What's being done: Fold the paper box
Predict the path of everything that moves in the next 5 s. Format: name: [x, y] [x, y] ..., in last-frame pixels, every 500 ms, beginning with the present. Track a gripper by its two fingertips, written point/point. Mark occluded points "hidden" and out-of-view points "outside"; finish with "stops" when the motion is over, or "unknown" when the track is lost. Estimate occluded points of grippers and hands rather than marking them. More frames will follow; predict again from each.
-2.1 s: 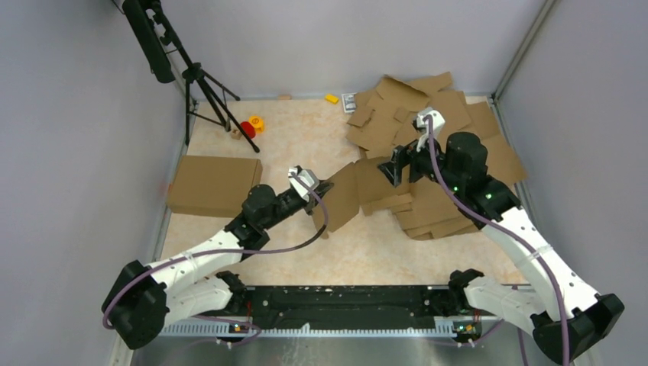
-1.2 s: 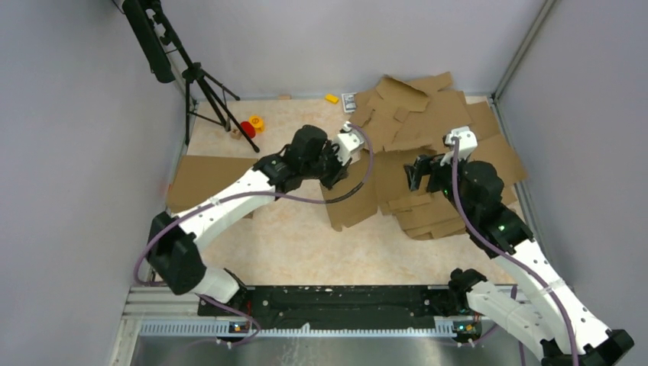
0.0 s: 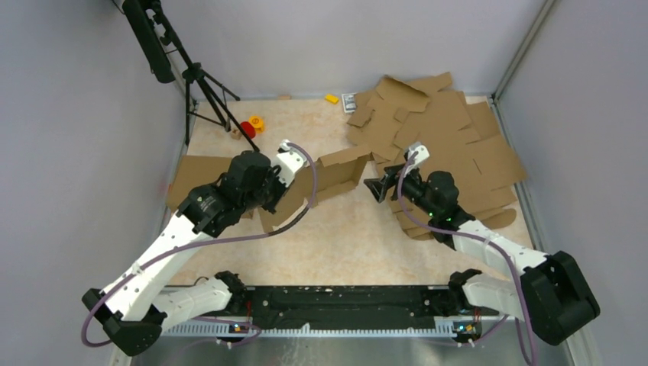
brown cardboard box blank: [316, 186] [318, 192] [320, 197] [319, 200] [317, 201] [316, 203] [316, 204] [317, 205] stops
robot's left gripper: [284, 190]/[284, 190] [287, 198]/[287, 198] [296, 201]/[296, 201] [302, 192]/[308, 198] [308, 188]/[308, 188] [308, 188]/[309, 188] [310, 190]/[311, 190] [311, 190]/[312, 191] [314, 190]/[315, 191] [315, 193]/[316, 194] [314, 190]/[318, 197]
robot's right gripper: [365, 179]/[383, 168] [361, 179]/[367, 175] [369, 174]/[370, 173] [370, 173]/[370, 173] [365, 176]/[379, 168] [374, 174]/[396, 162] [372, 150]/[389, 152] [369, 166]/[376, 167] [369, 166]/[381, 167] [366, 157]/[385, 158] [364, 171]/[375, 172]

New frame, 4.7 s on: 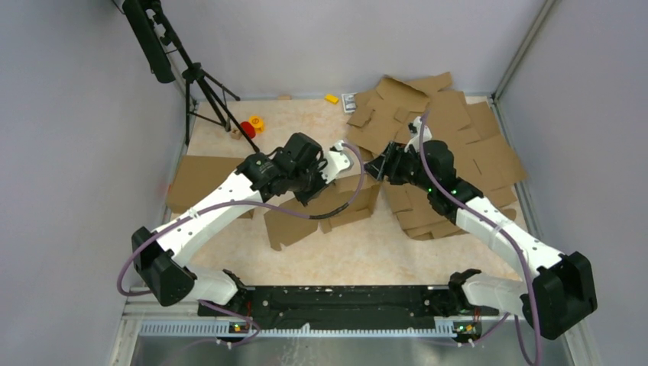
robot's left gripper: [316, 193]/[317, 195] [312, 187]/[320, 200] [317, 185]/[325, 197] [319, 188]/[327, 198] [309, 184]/[320, 197] [297, 188]/[308, 201] [302, 201]/[302, 201] [313, 195]/[313, 195] [322, 187]/[324, 188] [320, 184]/[322, 186] [321, 181]/[322, 182]
robot's right gripper: [364, 165]/[378, 167] [364, 171]/[374, 173] [364, 172]/[373, 173] [364, 174]/[373, 175] [363, 175]/[372, 176] [362, 176]/[371, 177] [359, 181]/[367, 180] [359, 185]/[370, 184] [361, 188]/[379, 183] [366, 208]/[384, 195] [364, 220]/[379, 205]

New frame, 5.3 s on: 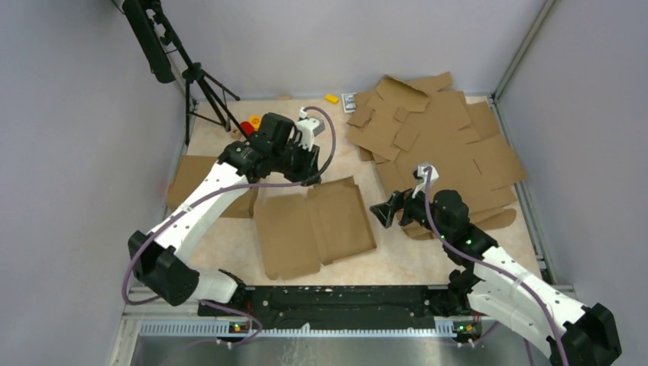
robot's left gripper: [315, 178]/[320, 180] [307, 191]/[320, 199] [322, 249]/[332, 261] [327, 257]/[336, 267] [330, 262]/[331, 264] [326, 259]/[334, 267] [330, 265]/[330, 265] [333, 258]/[333, 258] [335, 259]/[335, 259] stops
robot's right gripper: [372, 206]/[393, 197] [360, 230]/[376, 219] [364, 227]/[384, 221] [361, 229]/[379, 225] [363, 229]/[376, 226] [367, 222]/[374, 221] [368, 221]/[374, 220] [362, 219]/[371, 215] [367, 213]/[368, 213] [364, 217]/[373, 213] [376, 214]/[376, 214]

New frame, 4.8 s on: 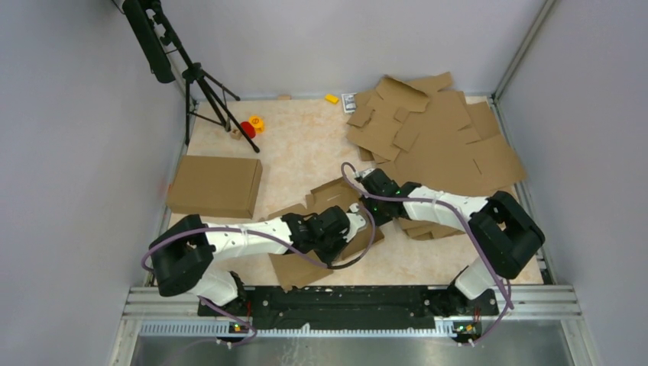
brown cardboard box blank: [323, 233] [332, 224] [340, 215] [348, 212] [353, 209] [354, 206] [354, 206] [353, 207] [352, 208] [349, 210] [348, 212]
robot's left gripper: [337, 257]/[337, 258] [350, 251]/[350, 252] [352, 246]/[353, 247] [343, 238]/[350, 246] [309, 236]/[320, 238] [319, 235]/[324, 236] [319, 235]/[325, 236] stops
robot's right gripper: [372, 222]/[372, 222] [386, 204]/[386, 204] [387, 200]/[388, 200] [391, 198]/[391, 198] [399, 191]/[399, 190] [384, 191]/[384, 191] [372, 196]/[376, 193] [354, 202]/[367, 194] [360, 194]/[371, 189] [361, 200]/[368, 198] [360, 202]/[373, 199]

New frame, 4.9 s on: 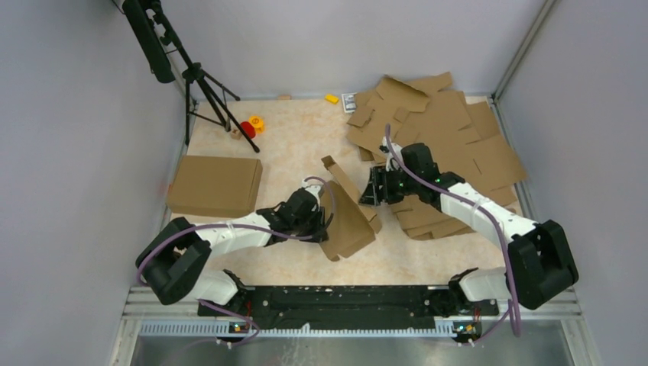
brown cardboard box blank: [348, 211] [345, 215] [339, 218] [337, 218] [337, 218] [337, 218] [339, 221] [344, 224] [349, 228] [342, 235] [333, 244]
robot's left gripper: [322, 237]/[327, 238] [325, 245]/[331, 246] [334, 257]/[345, 260] [298, 197]/[313, 197] [286, 173]/[301, 174] [294, 163]/[302, 164] [309, 172]/[315, 173] [311, 182]/[318, 182] [311, 185]/[318, 185] stops
robot's right gripper: [360, 201]/[373, 199] [360, 202]/[375, 198] [360, 196]/[372, 194] [360, 197]/[371, 195] [360, 196]/[371, 194] [360, 195]/[370, 193] [360, 194]/[370, 193] [360, 195]/[371, 193] [359, 203]/[373, 198] [356, 212]/[366, 205] [350, 222]/[356, 215]

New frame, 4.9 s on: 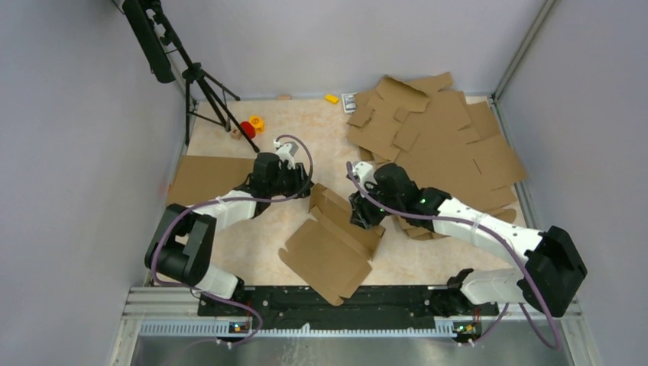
brown cardboard box blank: [333, 244] [331, 246] [339, 232] [339, 231] [339, 233] stops
robot's left gripper: [311, 188]/[318, 188] [309, 191]/[316, 192] [304, 180]/[312, 180] [317, 169]/[323, 170] [319, 183]/[325, 184] [318, 185]/[325, 187] [319, 188]/[326, 189] [324, 186]/[330, 184] [330, 186]/[336, 184] [328, 189]/[334, 187] [329, 191]/[334, 189]
robot's right gripper: [351, 221]/[357, 213] [349, 221]/[352, 216] [357, 209]/[362, 204] [356, 209]/[360, 204] [357, 210]/[361, 205] [358, 211]/[363, 206] [359, 211]/[364, 207] stops

